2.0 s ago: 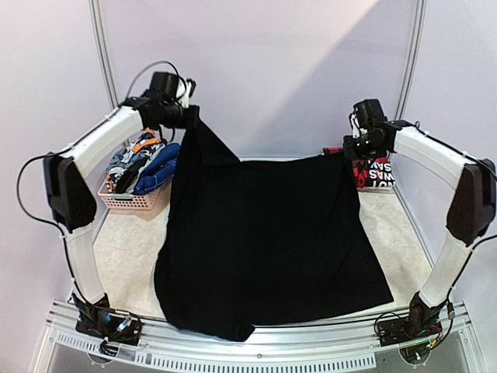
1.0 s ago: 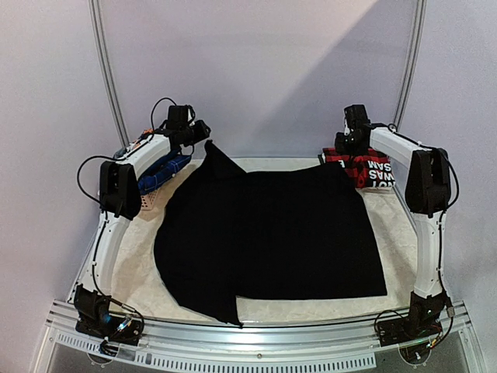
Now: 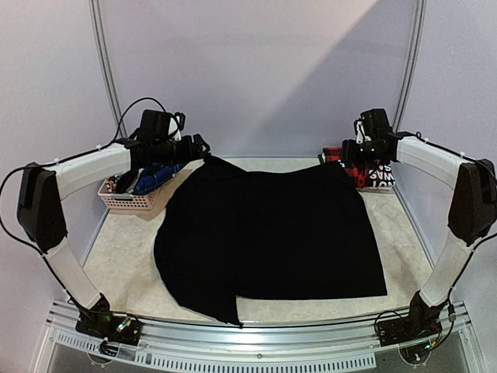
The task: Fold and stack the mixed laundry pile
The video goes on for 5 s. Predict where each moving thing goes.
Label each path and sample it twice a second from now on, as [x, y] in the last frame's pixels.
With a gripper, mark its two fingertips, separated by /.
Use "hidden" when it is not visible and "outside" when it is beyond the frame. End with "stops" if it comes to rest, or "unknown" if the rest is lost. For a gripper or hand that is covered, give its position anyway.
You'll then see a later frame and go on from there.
robot's left gripper: [188, 155]/[209, 149] [171, 211]/[193, 211] [166, 242]/[187, 242] [164, 245]/[184, 245] [153, 245]/[175, 247] [191, 260]/[207, 275] [211, 292]/[221, 312] [202, 300]/[212, 320] [200, 303]/[208, 320] [204, 309]/[204, 309] [201, 298]/[201, 298]
robot's right gripper: [340, 156]/[357, 159] [341, 186]/[360, 191] [349, 208]/[368, 214] [345, 215]/[364, 220] [346, 216]/[364, 222] [347, 217]/[366, 222] [347, 221]/[366, 227] [346, 227]/[364, 232] [346, 229]/[364, 234] [346, 230]/[365, 235] [349, 244]/[369, 251]

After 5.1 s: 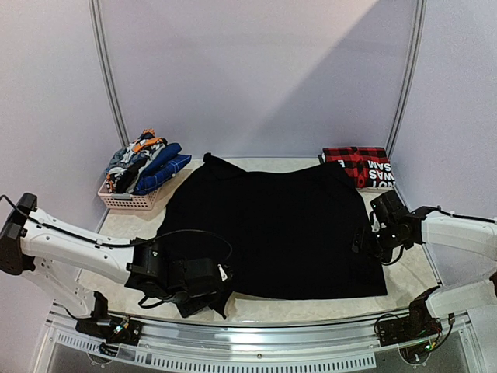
black t-shirt: [266, 234] [266, 233] [266, 233] [266, 232] [266, 229] [266, 224] [266, 220] [266, 217] [266, 214] stops
robot's left gripper: [200, 297]/[200, 297] [197, 287]/[197, 287] [197, 288]/[197, 288] [197, 287]/[197, 287] [195, 281]/[195, 281] [196, 268]/[196, 268] [200, 251]/[200, 251] [202, 238]/[202, 238] [202, 224]/[202, 224] stops
robot's right gripper: [348, 248]/[370, 256] [367, 279]/[386, 287] [374, 288]/[386, 294] [380, 288]/[380, 288] [383, 273]/[383, 273] [378, 259]/[378, 259] [376, 244]/[377, 245] [376, 234]/[376, 234] [369, 222]/[369, 222] stops

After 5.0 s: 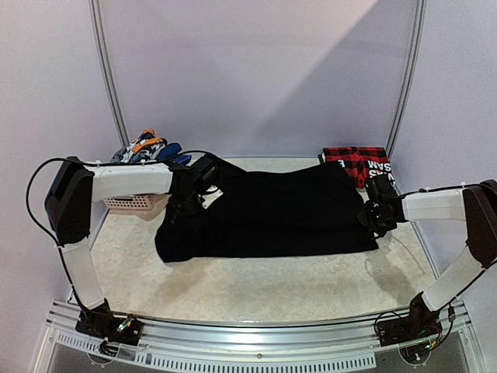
robot's left gripper: [199, 223]/[199, 224] [191, 222]/[199, 228] [176, 208]/[194, 218] [162, 204]/[188, 214] [187, 216]/[209, 227] [206, 212]/[225, 224] [206, 211]/[220, 221] [189, 198]/[207, 206] [208, 217]/[220, 225] [210, 229]/[218, 235] [214, 232]/[214, 232]
robot's right gripper: [367, 222]/[367, 222] [368, 219]/[372, 222] [374, 200]/[391, 216] [368, 188]/[388, 203] [303, 209]/[317, 211] [289, 236]/[298, 236] [286, 239]/[293, 240] [286, 239]/[291, 240] [293, 243]/[299, 244] stops

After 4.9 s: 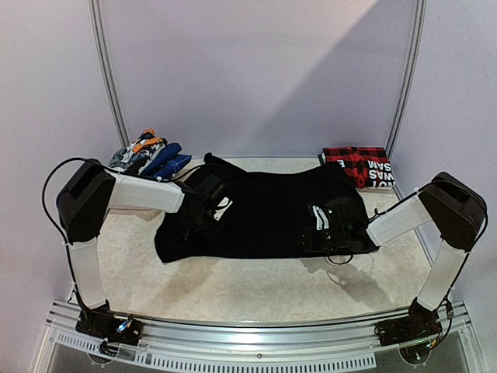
robot's left gripper: [214, 232]/[214, 232] [210, 223]/[210, 223] [208, 213]/[208, 213] [197, 205]/[205, 210] [210, 209]/[221, 218] [215, 214]/[215, 214] [200, 193]/[200, 193] [177, 181]/[189, 185] [158, 176]/[181, 180] [143, 214]/[166, 216] [148, 239]/[165, 238]
robot's right gripper: [293, 244]/[299, 244] [293, 244]/[299, 244] [292, 244]/[298, 245] [292, 245]/[298, 246] [292, 246]/[297, 246] [292, 246]/[298, 246] [292, 246]/[297, 246] [291, 245]/[297, 245] [297, 250]/[304, 251] [314, 242]/[329, 243] [345, 242]/[360, 247]

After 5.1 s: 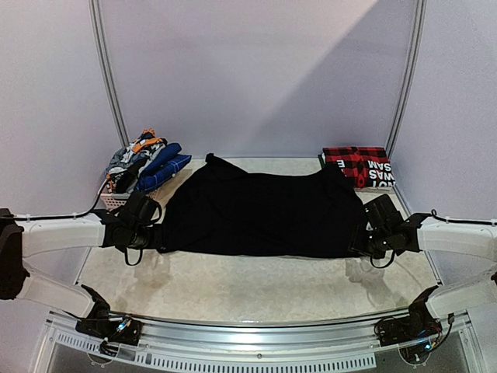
robot's left gripper: [149, 239]/[165, 238] [159, 239]/[161, 239] [155, 236]/[155, 236] [150, 232]/[153, 232] [160, 236]/[171, 235] [172, 234]/[175, 234] [174, 231]/[174, 231] [173, 220]/[173, 220] [166, 210]/[170, 210] [143, 209]/[165, 209] [146, 245]/[165, 246]
robot's right gripper: [347, 242]/[362, 248] [355, 243]/[370, 249] [370, 252]/[384, 259] [373, 255]/[385, 262] [369, 247]/[379, 254] [368, 245]/[374, 250] [371, 249]/[372, 249] [378, 252]/[379, 252] stops

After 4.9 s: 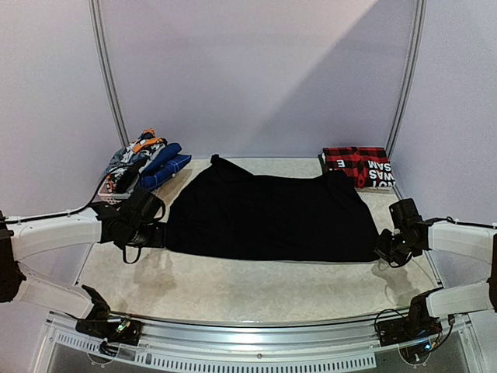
black t-shirt: [268, 216] [268, 216] [268, 216] [268, 216] [267, 217] [264, 222] [261, 228] [261, 233] [261, 239] stops
robot's left gripper: [146, 237]/[165, 237] [156, 251]/[172, 251] [158, 246]/[173, 244] [158, 241]/[173, 237] [168, 236]/[168, 236] [160, 233]/[160, 233] [141, 243]/[142, 243] [129, 249]/[137, 244] [122, 245]/[143, 234] [147, 219]/[169, 214] [186, 195]/[201, 192]
robot's right gripper: [380, 253]/[380, 253] [380, 253]/[380, 253] [380, 253]/[380, 253] [380, 253]/[380, 253] [380, 253]/[380, 254] [382, 254]/[382, 254] [381, 262]/[381, 263] [384, 270]/[384, 270] [382, 266]/[397, 278] [388, 245]/[408, 262] [389, 221]/[408, 239]

